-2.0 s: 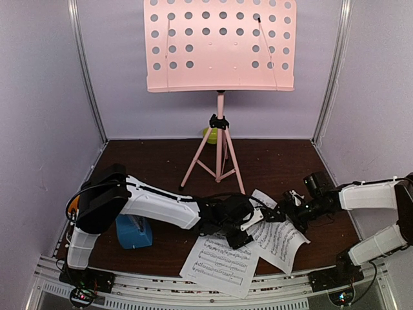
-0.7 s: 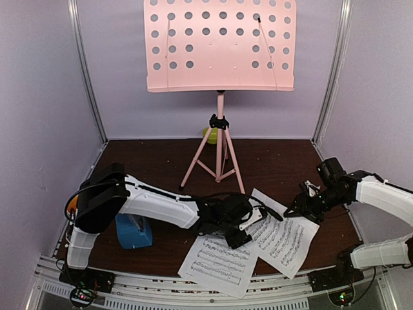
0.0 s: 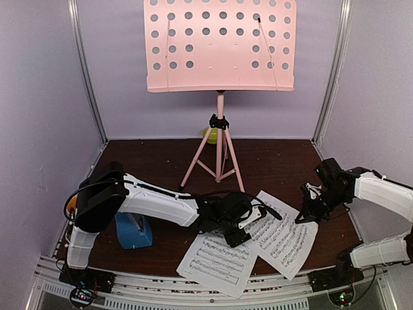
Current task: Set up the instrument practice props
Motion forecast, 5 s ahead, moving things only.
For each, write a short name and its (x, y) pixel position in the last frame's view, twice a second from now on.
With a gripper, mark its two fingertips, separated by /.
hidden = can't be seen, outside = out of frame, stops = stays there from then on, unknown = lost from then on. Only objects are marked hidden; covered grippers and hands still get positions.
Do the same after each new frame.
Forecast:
sheet music page: (281, 235) (285, 213) (286, 211) (289, 200) (296, 201) (298, 205) (293, 190) (296, 176) (291, 172) (280, 163) (266, 164)
robot's left gripper: (239, 222)/(247, 239) (244, 199)/(256, 220) (238, 196)/(252, 216) (236, 180)/(252, 203) (235, 168)/(250, 194) (239, 170)/(246, 201) (226, 167)/(236, 199) (210, 157)/(223, 178) (222, 147)/(230, 173) (235, 156)/(235, 156) (228, 147)/(228, 147)
robot's right gripper: (296, 221)/(297, 221) (301, 197)/(301, 197) (304, 198)/(304, 198) (308, 189)/(309, 189) (311, 194)/(311, 194) (307, 202)/(307, 202) (310, 186)/(310, 186) (319, 174)/(319, 174) (324, 171)/(324, 170) (318, 165)/(318, 163) (307, 165)/(318, 146)

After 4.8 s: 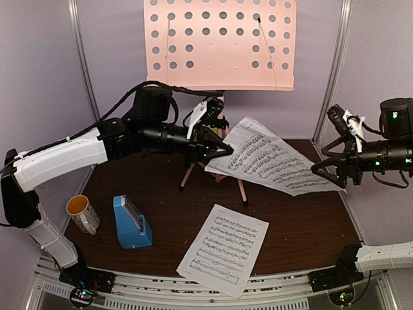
sheet music page: (269, 160) (259, 172) (256, 182) (266, 165) (267, 145) (268, 126) (267, 101) (250, 76) (233, 52) (217, 30) (220, 29)
robot's left gripper: (232, 151)/(232, 151) (221, 162)/(221, 162) (219, 170)/(219, 170) (213, 148)/(218, 165) (189, 115)/(208, 131) (178, 132)/(195, 145) (176, 98)/(192, 109) (129, 39)/(150, 37) (150, 40)/(168, 40) (161, 42)/(176, 42) (164, 47)/(178, 46)
robot's right gripper: (311, 169)/(320, 152) (293, 162)/(303, 140) (271, 171)/(276, 157) (285, 158)/(285, 158) (291, 156)/(291, 156) (299, 141)/(300, 140) (303, 95)/(303, 95) (278, 30)/(278, 30) (274, 4)/(275, 4) (252, 9)/(253, 9) (255, 9)/(256, 9)

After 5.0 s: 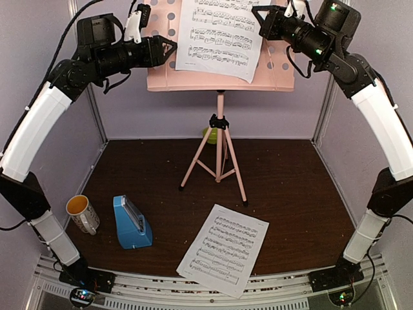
sheet music page: (220, 29) (219, 32) (218, 33) (216, 33) (216, 35) (217, 37) (220, 36) (222, 33) (201, 35) (189, 36) (185, 40)
robot's left gripper: (163, 48)/(177, 47) (152, 40)/(168, 37) (163, 42)/(173, 40) (168, 41)/(171, 40) (169, 41)/(169, 40) (164, 41)/(165, 41) (165, 40)/(165, 40) stops
robot's right gripper: (255, 9)/(255, 9) (254, 11)/(254, 11) (248, 13)/(249, 13) (247, 14)/(248, 14) (245, 15)/(246, 15) (245, 18)/(246, 18) (250, 17)/(250, 17) (250, 11)/(251, 11) (228, 13)/(229, 13) (216, 14)/(217, 14) (209, 19)/(209, 19)

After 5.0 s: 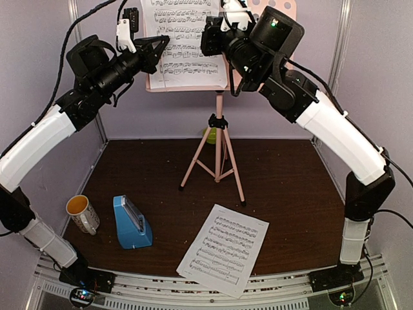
sheet music page: (185, 40) (183, 40) (176, 37) (174, 39) (177, 40) stops
robot's left gripper: (168, 39)/(168, 39) (168, 39)/(168, 39) (168, 39)/(168, 39) (168, 39)/(168, 39) (162, 37)/(170, 38) (141, 36)/(162, 39) (120, 78)/(145, 83) (147, 132)/(165, 147) (181, 201)/(193, 219) (188, 221)/(200, 235) (197, 227)/(210, 238)
robot's right gripper: (209, 19)/(209, 19) (203, 21)/(203, 21) (202, 17)/(202, 17) (195, 22)/(196, 22) (191, 23)/(204, 23) (189, 20)/(223, 19) (244, 36)/(279, 36) (275, 109)/(297, 106) (262, 204)/(281, 203) (262, 226)/(277, 231) (253, 225)/(267, 232)

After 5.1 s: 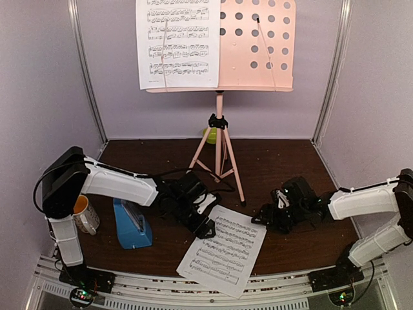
sheet music page: (223, 250) (223, 250) (223, 250) (226, 248) (235, 242) (240, 240) (239, 243) stops
robot's left gripper: (201, 225)/(214, 236) (206, 217)/(220, 228) (192, 238)/(196, 261) (190, 244)/(192, 268) (208, 235)/(213, 257) (214, 231)/(222, 251) (214, 231)/(222, 251) (215, 230)/(222, 250) (215, 229)/(222, 249) (200, 228)/(204, 253) (204, 246)/(203, 272)
robot's right gripper: (252, 220)/(266, 227) (255, 194)/(268, 202) (255, 215)/(265, 219) (252, 225)/(261, 228) (253, 203)/(262, 207) (269, 209)/(282, 217) (271, 209)/(285, 217) (263, 202)/(272, 210) (281, 203)/(293, 211) (281, 213)/(293, 221) (280, 214)/(292, 222)

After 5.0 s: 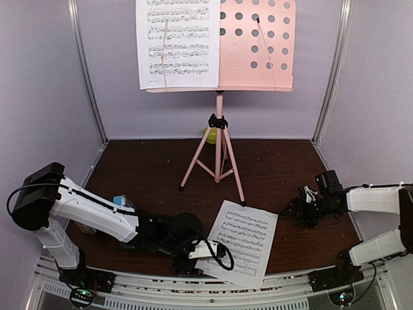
sheet music page: (238, 244) (247, 240) (249, 237) (250, 233) (253, 238) (253, 245) (256, 249) (256, 248) (258, 247) (266, 224) (264, 214)
robot's left gripper: (203, 246)/(201, 272) (217, 243)/(218, 267) (218, 240)/(222, 260) (219, 231)/(226, 248) (220, 231)/(226, 245) (220, 231)/(224, 240) (223, 222)/(231, 244) (231, 220)/(234, 248) (242, 231)/(239, 248) (241, 232)/(241, 232) (230, 215)/(230, 215)
robot's right gripper: (280, 214)/(292, 222) (280, 217)/(291, 226) (276, 221)/(286, 232) (269, 224)/(279, 238) (266, 229)/(277, 242) (273, 232)/(286, 246) (272, 230)/(284, 245) (272, 229)/(284, 245) (271, 228)/(285, 244) (285, 203)/(299, 217) (287, 214)/(300, 231)

